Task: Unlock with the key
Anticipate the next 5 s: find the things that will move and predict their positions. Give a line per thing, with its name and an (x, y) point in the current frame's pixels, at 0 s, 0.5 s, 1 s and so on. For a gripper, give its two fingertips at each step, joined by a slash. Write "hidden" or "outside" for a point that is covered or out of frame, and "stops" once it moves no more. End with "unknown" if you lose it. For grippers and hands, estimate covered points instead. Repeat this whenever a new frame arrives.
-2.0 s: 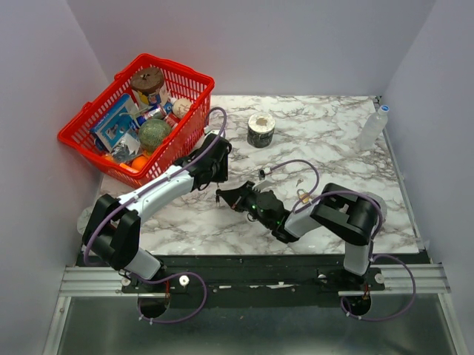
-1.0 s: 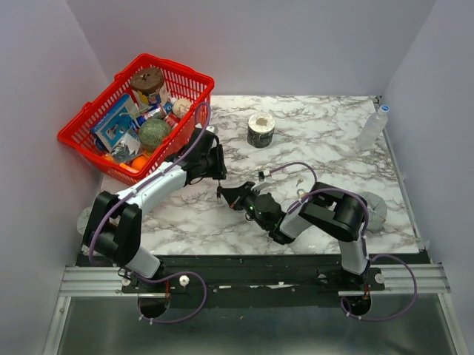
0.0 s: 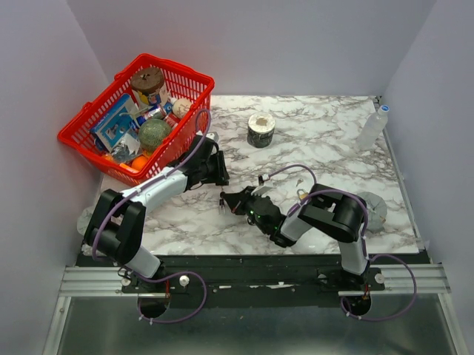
orange padlock with black shackle: hidden hidden hidden (232, 168) (233, 164) (232, 163) (231, 162) (228, 157) (225, 156) stops
bunch of black-headed keys: (222, 201) (224, 203) (225, 198) (227, 189) (226, 185) (226, 185) (225, 184) (225, 179) (223, 179) stops
robot's left gripper: (219, 180)/(229, 179) (222, 185)/(232, 185) (225, 181)/(234, 181) (228, 167)/(238, 169) (229, 166)/(238, 169) (230, 165)/(239, 170) (228, 164)/(237, 168) (226, 160)/(235, 162) (222, 158)/(232, 159) (219, 160)/(229, 161) (219, 162)/(229, 163)
robot's right gripper: (225, 193)/(225, 193) (227, 194)/(227, 194) (229, 191)/(229, 191) (232, 180)/(232, 180) (231, 180)/(231, 180) (230, 179)/(230, 179) (229, 178)/(229, 178) (231, 172)/(231, 171) (224, 170)/(228, 168) (221, 167)/(227, 165) (220, 168)/(227, 165)

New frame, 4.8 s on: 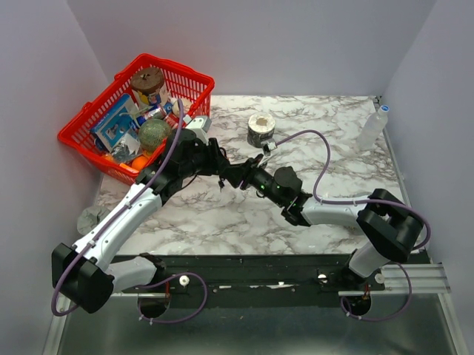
robot's left gripper: (219, 162)/(229, 162) (218, 162)/(228, 162) (216, 162)/(230, 163) (214, 160)/(232, 161) (222, 161)/(232, 161) (221, 162)/(231, 162) (216, 161)/(226, 160) (214, 159)/(224, 159) (216, 160)/(226, 159) (221, 156)/(230, 157) (227, 154)/(234, 158)
robot's right gripper: (221, 167)/(228, 165) (222, 167)/(222, 167) (223, 167)/(223, 167) (223, 166)/(223, 166) (223, 168)/(223, 168) (220, 171)/(227, 167) (215, 173)/(222, 169) (214, 176)/(220, 172) (214, 174)/(214, 174) (216, 171)/(216, 171) (220, 172)/(220, 171)

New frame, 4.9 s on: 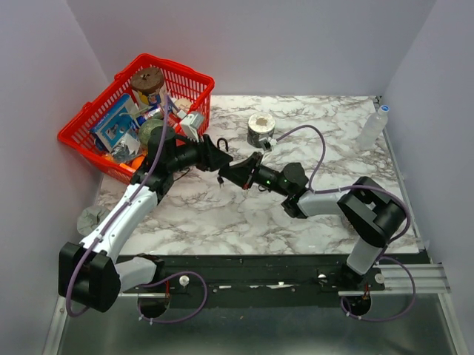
orange padlock with black shackle: (223, 152) (226, 161) (230, 173) (233, 184) (233, 184) (234, 184) (233, 184) (232, 183) (231, 182) (229, 181) (222, 178)
bunch of black-headed keys: (221, 178) (223, 184) (224, 195) (225, 207) (226, 207) (227, 208) (227, 209) (226, 207) (225, 206) (225, 205) (219, 200)
robot's left gripper: (226, 155)/(233, 158) (231, 162)/(237, 166) (235, 180)/(238, 187) (238, 186)/(240, 194) (238, 187)/(240, 194) (239, 188)/(240, 195) (239, 188)/(241, 195) (235, 186)/(239, 192) (236, 186)/(240, 192) (237, 186)/(241, 192) (220, 183)/(229, 186)
robot's right gripper: (219, 171)/(219, 171) (236, 187)/(240, 175) (249, 180)/(256, 167) (241, 181)/(248, 171) (238, 179)/(245, 169) (238, 167)/(247, 160) (236, 165)/(246, 160) (244, 169)/(251, 165) (234, 173)/(238, 170) (229, 173)/(232, 170) (246, 180)/(261, 173)

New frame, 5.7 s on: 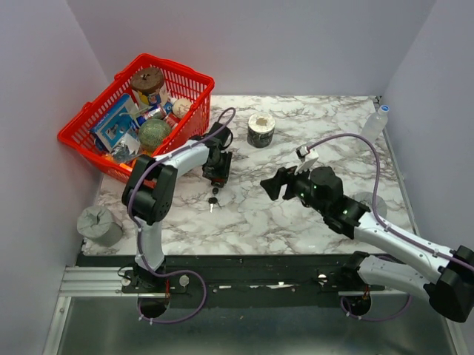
orange padlock with black shackle: (218, 178) (221, 162) (221, 161) (221, 161) hidden (221, 161) (221, 161) (221, 161) (221, 161) (221, 161) hidden
bunch of black-headed keys: (214, 200) (216, 183) (217, 180) (217, 180) (217, 180) (217, 180) (217, 180) (217, 180) (217, 180) (217, 180) hidden
small silver key: hidden hidden hidden hidden (299, 182) (299, 182) (299, 182) (299, 182) (299, 182) hidden (270, 172)
robot's left gripper: (215, 180)/(225, 181) (217, 165)/(226, 167) (213, 163)/(230, 167) (214, 160)/(235, 166) (224, 138)/(246, 148) (220, 150)/(241, 162) (221, 151)/(242, 163) (222, 154)/(243, 166) (223, 154)/(243, 166) (226, 155)/(246, 167) (243, 167)/(257, 184)
robot's right gripper: (262, 181)/(279, 175) (269, 182)/(287, 175) (270, 182)/(289, 176) (273, 180)/(293, 175) (293, 174)/(314, 173) (292, 173)/(311, 168) (294, 176)/(306, 170) (299, 179)/(306, 175) (301, 178)/(303, 178) (295, 175)/(295, 175) (273, 169)/(273, 169)

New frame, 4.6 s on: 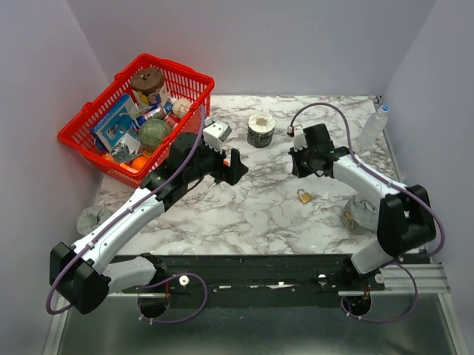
small silver key: hidden (270, 172) (261, 169) (259, 169) (259, 170) (259, 172) (259, 173) (259, 174) (258, 174) (259, 184) (256, 197)
robot's left gripper: (228, 156)/(248, 168) (245, 167)/(258, 185) (253, 169)/(264, 188) (256, 170)/(265, 184) (258, 169)/(266, 182) (262, 175)/(262, 175) (255, 176)/(263, 192) (259, 173)/(268, 189) (264, 179)/(266, 181) (264, 187)/(264, 187) (260, 207)/(260, 207)
robot's right gripper: (293, 173)/(293, 173) (272, 167)/(272, 167) (261, 162)/(261, 162) (258, 164)/(258, 164) (257, 164)/(257, 164) (257, 165)/(257, 165) (261, 168)/(261, 168) (259, 171)/(259, 171) (258, 171)/(258, 171) (260, 173)/(260, 173) (262, 190)/(267, 182)

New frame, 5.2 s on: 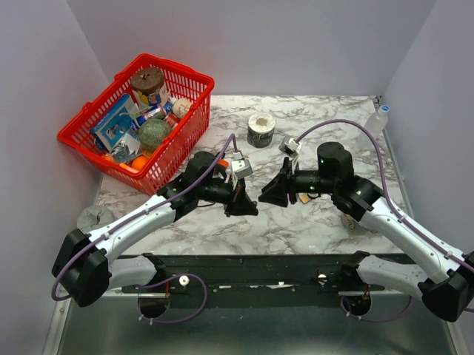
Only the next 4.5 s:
small silver key: (255, 203) (254, 204) (253, 205) (252, 201) (250, 195) (250, 192) (250, 192) (250, 188) hidden hidden
robot's left gripper: (259, 212)/(259, 212) (259, 214)/(259, 214) (259, 214)/(259, 214) (254, 206)/(258, 218) (241, 196)/(249, 209) (246, 192)/(251, 199) (251, 196)/(253, 198) (251, 198)/(251, 198) (244, 189)/(244, 189) (246, 186)/(246, 186)
robot's right gripper: (259, 198)/(262, 191) (255, 203)/(256, 199) (253, 202)/(253, 202) (253, 198)/(253, 198) (253, 186)/(253, 186) (252, 187)/(252, 187) (252, 188)/(252, 188) (252, 188)/(252, 188) (253, 186)/(259, 180) (253, 188)/(259, 189)

